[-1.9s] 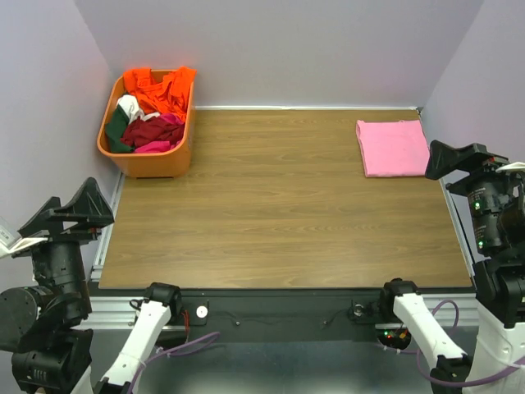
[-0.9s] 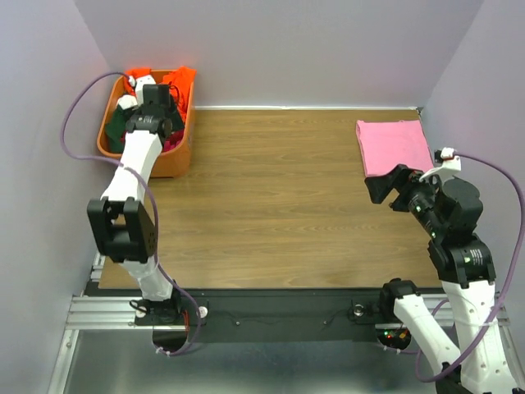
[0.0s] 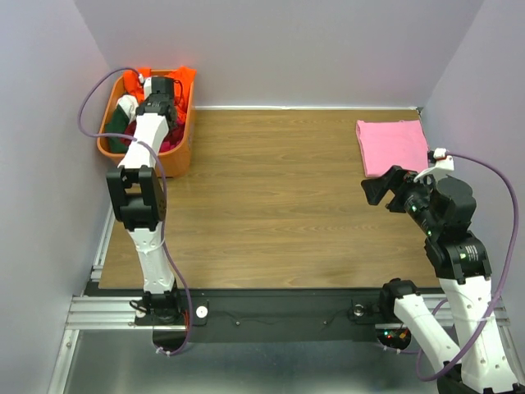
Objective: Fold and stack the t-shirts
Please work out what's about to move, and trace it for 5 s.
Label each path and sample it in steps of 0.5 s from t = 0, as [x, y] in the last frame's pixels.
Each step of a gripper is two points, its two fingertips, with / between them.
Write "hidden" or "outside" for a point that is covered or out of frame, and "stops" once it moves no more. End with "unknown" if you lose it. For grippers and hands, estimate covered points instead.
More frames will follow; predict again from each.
dark red t-shirt: [152, 132] [149, 112] [194, 104] [254, 166] [305, 220] [304, 219] [304, 219] [303, 217] [306, 208] [328, 203] [326, 202]
robot's left gripper: [157, 130]/[157, 130] [113, 40]/[113, 40] outside [263, 53]/[263, 53] [205, 173]/[227, 169] [202, 193]/[227, 186] [195, 202]/[218, 193] [194, 200]/[218, 193] [207, 205]/[229, 201] [266, 224]/[288, 225] [295, 246]/[309, 249]
robot's right gripper: [362, 180]/[387, 183] [361, 180]/[386, 183] [362, 180]/[386, 182] [364, 179]/[389, 181] [351, 184]/[376, 186] [306, 221]/[320, 219] [273, 238]/[284, 236] [271, 235]/[271, 235] [335, 142]/[335, 142] [349, 129]/[349, 129] [349, 130]/[349, 130]

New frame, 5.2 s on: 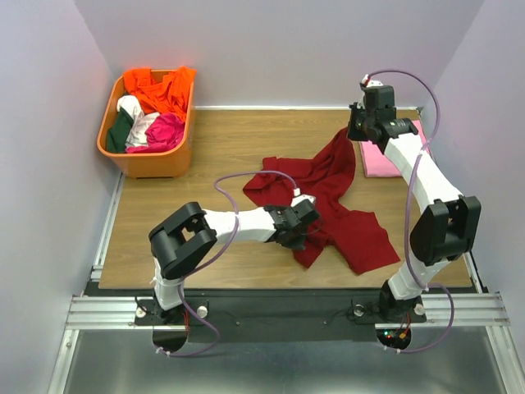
dark red t-shirt: [325, 202] [291, 191] [269, 182] [269, 181] [269, 181] [269, 181] [268, 179] [262, 163] [259, 141] [263, 141] [285, 200]
robot's left gripper: [296, 245]/[296, 245] [215, 156]/[215, 156] [224, 129]/[247, 132] [214, 230]/[234, 224] [216, 254]/[230, 249] [223, 253]/[223, 253] [219, 248]/[219, 248] [160, 143]/[160, 143] [119, 84]/[119, 84] [34, 91]/[34, 91] [33, 88]/[33, 88]
robot's right gripper: [350, 132]/[350, 132] [369, 142]/[369, 142] [370, 161]/[370, 161] [365, 178]/[365, 178] [362, 179]/[362, 179] [362, 183]/[362, 183] [362, 183]/[362, 183] [382, 153]/[382, 153] [411, 99]/[411, 99] [501, 79]/[501, 79] [512, 78]/[512, 78]

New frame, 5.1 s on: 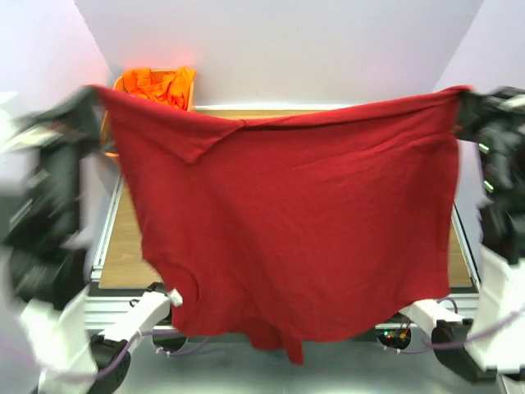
dark red t-shirt: [291, 215] [285, 220] [283, 216] [284, 213] [284, 216] [284, 221] [284, 223] stops
robot's left gripper: [102, 81]/[102, 81] [195, 144]/[195, 144] [200, 121]/[200, 121] [191, 128]/[191, 128] [196, 150]/[196, 150] [198, 159]/[198, 159] [204, 192]/[204, 192] [204, 198]/[204, 198] [202, 194]/[202, 194] [186, 209]/[205, 201] [210, 197]/[222, 194]
robot's right gripper: [467, 87]/[467, 87] [378, 149]/[378, 149] [366, 151]/[366, 151] [373, 132]/[373, 132] [368, 144]/[368, 144] [370, 150]/[370, 150] [368, 178]/[368, 178] [370, 180]/[370, 180] [376, 174]/[376, 174] [371, 175]/[382, 179] [346, 180]/[351, 182]

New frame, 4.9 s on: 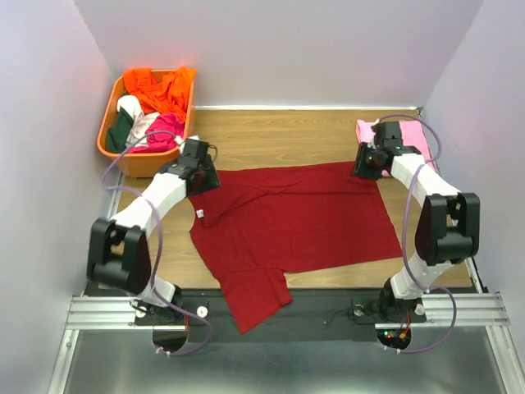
dark red t-shirt: [285, 225] [273, 228] [262, 230] [262, 230] [262, 230] [262, 229] [263, 227] stops
robot's left gripper: [202, 190]/[216, 186] [203, 211]/[212, 208] [171, 215]/[184, 209] [182, 206]/[203, 198] [186, 211]/[207, 204] stops
robot's right gripper: [351, 175]/[357, 176] [342, 188]/[347, 189] [328, 192]/[334, 193] [347, 183]/[354, 185] [345, 192]/[350, 195] [345, 198]/[349, 200] [347, 184]/[347, 184] [348, 175]/[348, 175] [349, 188]/[358, 190] [354, 217]/[359, 220] [369, 225]/[380, 233]

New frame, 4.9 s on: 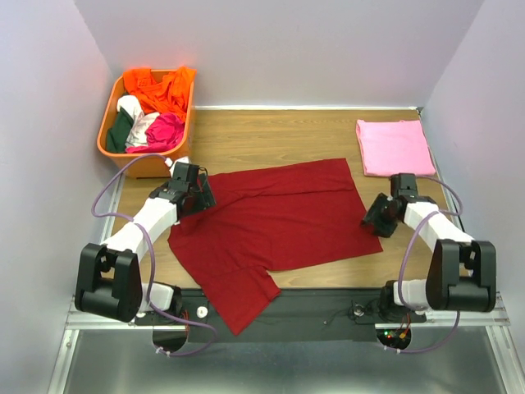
robot's left gripper: [190, 211]/[210, 203] [172, 214]/[192, 204] [173, 226]/[190, 216] [184, 229]/[189, 226] [187, 226]/[187, 226] [186, 217]/[186, 217] [185, 217]/[185, 217] [185, 216]/[185, 216] [185, 215]/[185, 215] [185, 215]/[185, 215] [182, 196]/[182, 196]
robot's right gripper: [363, 225]/[373, 232] [370, 194]/[381, 201] [345, 178]/[355, 183] [341, 179]/[351, 184] [343, 179]/[352, 184] [344, 180]/[352, 185] [343, 184]/[352, 189] [343, 183]/[353, 189] [348, 185]/[354, 188] [350, 180]/[350, 180] [351, 165]/[351, 165]

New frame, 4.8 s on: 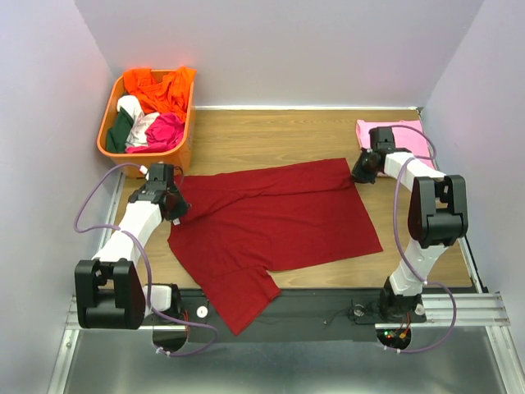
dark red t-shirt: [266, 226] [265, 223] [265, 214] [265, 222] stops
robot's left gripper: [184, 212]/[184, 212] [179, 168]/[179, 168] [173, 157]/[173, 157] [177, 166]/[177, 166] [178, 164]/[178, 164] [183, 162]/[183, 162] stops
robot's right gripper: [350, 179]/[350, 179] [350, 143]/[350, 143] [347, 125]/[347, 125] [343, 143]/[343, 143] [339, 125]/[342, 126] [338, 142]/[343, 143] [335, 144]/[340, 145] [334, 143]/[337, 144] [333, 143]/[336, 144] [332, 146]/[334, 146] [332, 146]/[332, 146]

